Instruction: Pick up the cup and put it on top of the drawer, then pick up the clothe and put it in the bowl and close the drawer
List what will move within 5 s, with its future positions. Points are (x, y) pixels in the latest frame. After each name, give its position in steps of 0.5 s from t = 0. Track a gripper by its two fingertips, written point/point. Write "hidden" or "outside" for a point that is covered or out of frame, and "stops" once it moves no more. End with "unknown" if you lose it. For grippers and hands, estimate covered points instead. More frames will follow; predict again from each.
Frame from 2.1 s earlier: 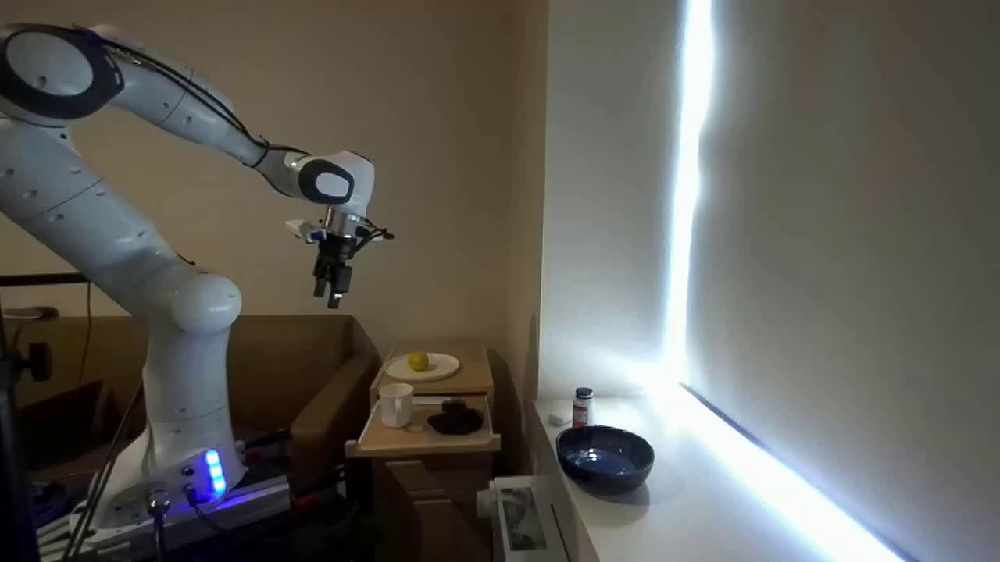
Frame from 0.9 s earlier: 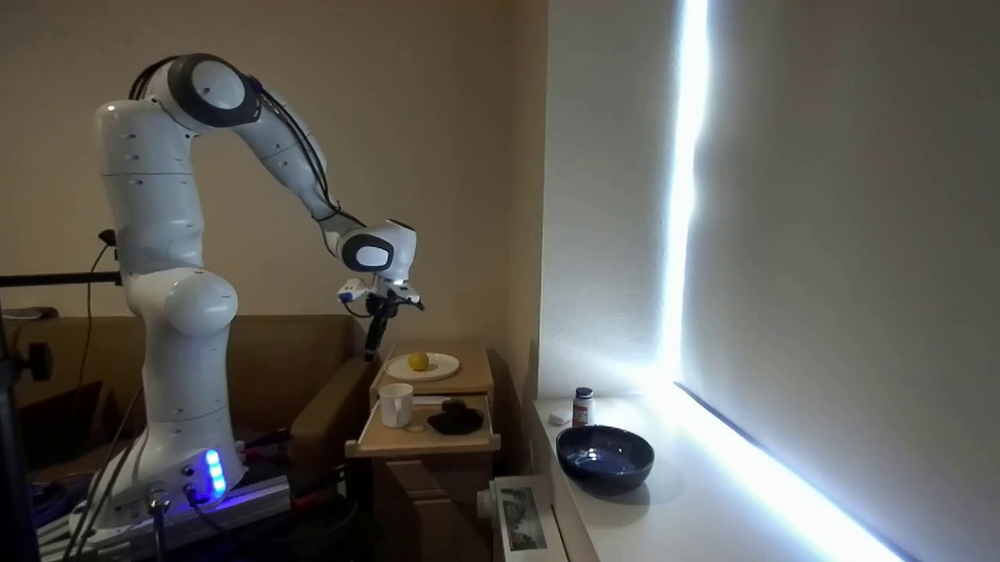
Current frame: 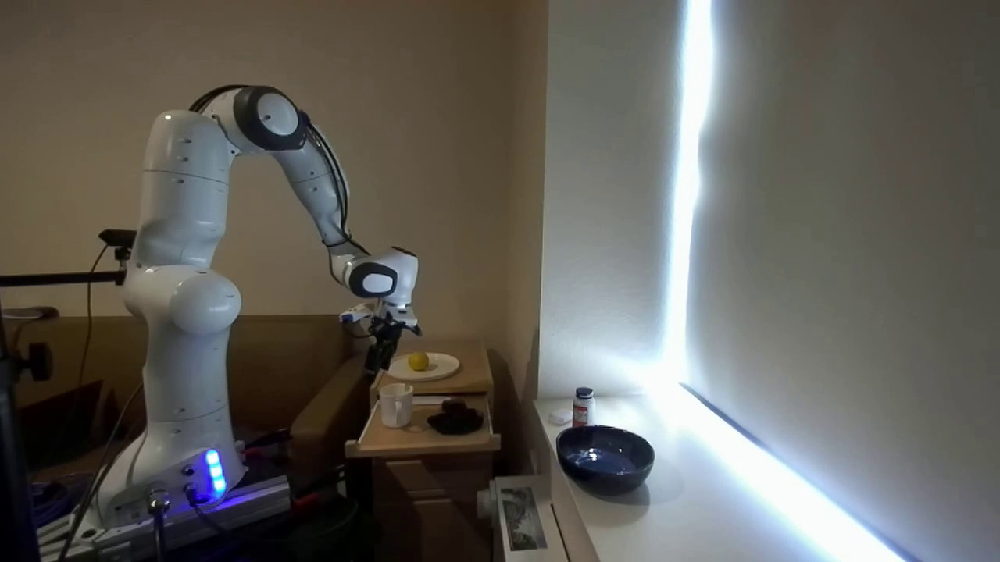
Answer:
white cup: (397, 406) (397, 406) (397, 406) (397, 406) (397, 406) (399, 396) (410, 347) (419, 347) (431, 350) (444, 347) (456, 356)
gripper: (372, 381)/(384, 369) (377, 395)/(394, 384) (376, 400)/(395, 389) (375, 410)/(394, 400) (380, 411)/(389, 406) (388, 401)/(390, 401) (406, 348)/(406, 348) (404, 349)/(404, 349) (437, 341)/(438, 341) (438, 345)/(439, 345) (446, 353)/(447, 353)

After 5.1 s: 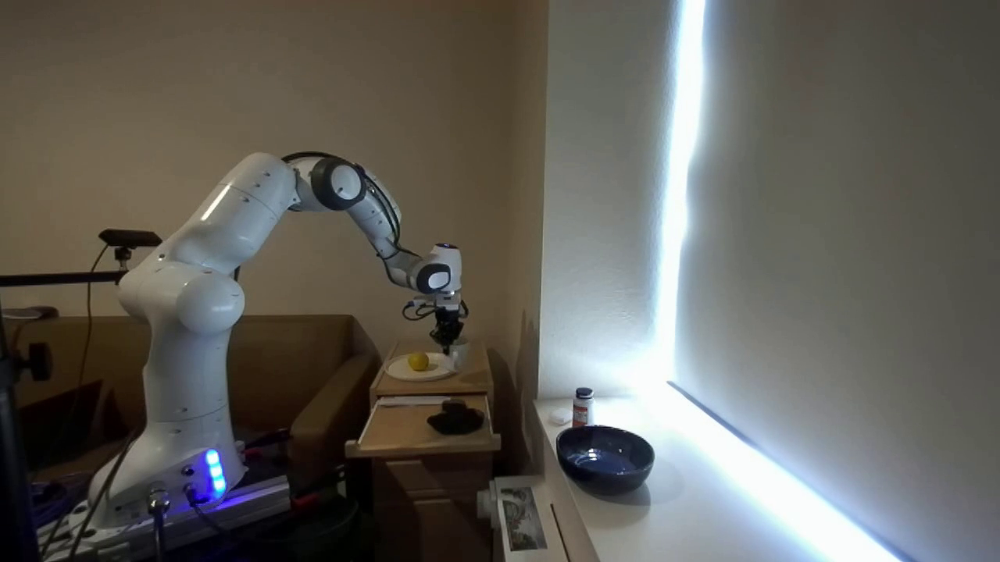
gripper: (447, 354)/(449, 353) (451, 360)/(452, 360) (462, 365)/(463, 364) (458, 362)/(459, 362) (455, 354)/(458, 354) (452, 357)/(461, 355) (451, 323)/(470, 317) (427, 326)/(452, 331) (415, 351)/(441, 360) (422, 382)/(451, 390) (425, 391)/(454, 399)

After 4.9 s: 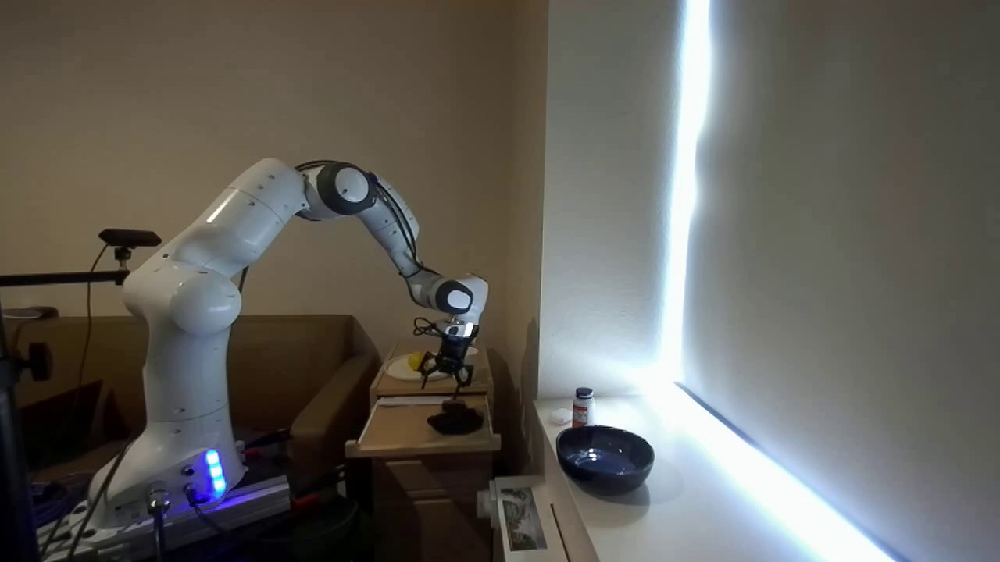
dark cloth: (455, 418) (455, 418) (455, 418) (453, 419) (454, 406) (462, 376) (461, 358) (504, 375) (533, 398) (563, 422) (590, 442)
gripper: (425, 391)/(454, 399) (428, 405)/(457, 413) (430, 419)/(455, 427) (438, 423)/(449, 426) (443, 402)/(447, 404) (452, 372)/(457, 373) (444, 351)/(450, 352) (490, 369)/(496, 370) (535, 387)/(540, 389) (546, 410)/(550, 412) (577, 427)/(580, 431)

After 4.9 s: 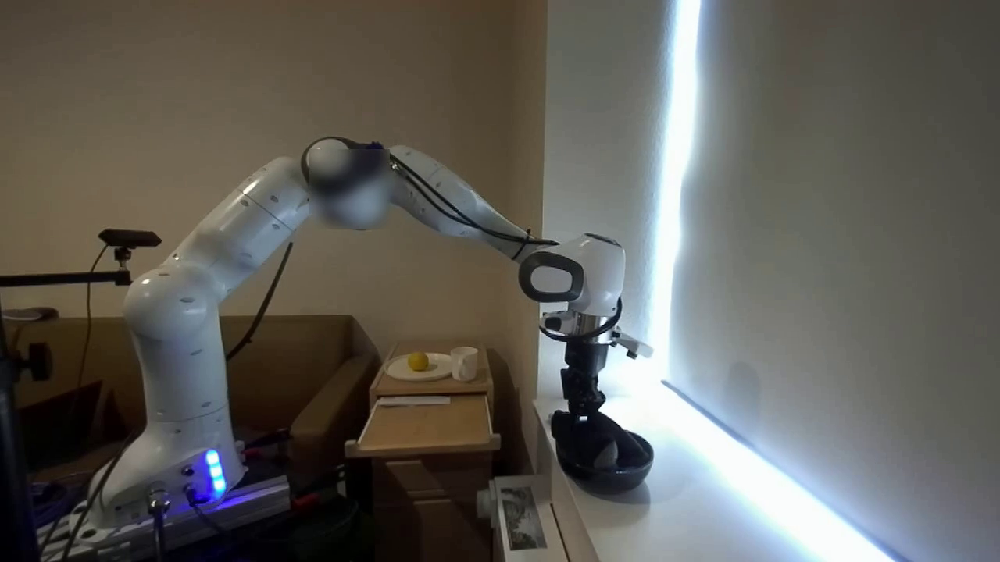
gripper: (574, 428)/(577, 431) (567, 420)/(576, 431) (582, 403)/(603, 421) (555, 376)/(588, 392) (495, 382)/(535, 396) (493, 372)/(537, 384) (452, 423)/(492, 434) (429, 453)/(460, 463) (429, 454)/(457, 466) (434, 465)/(448, 481) (431, 473)/(446, 488)

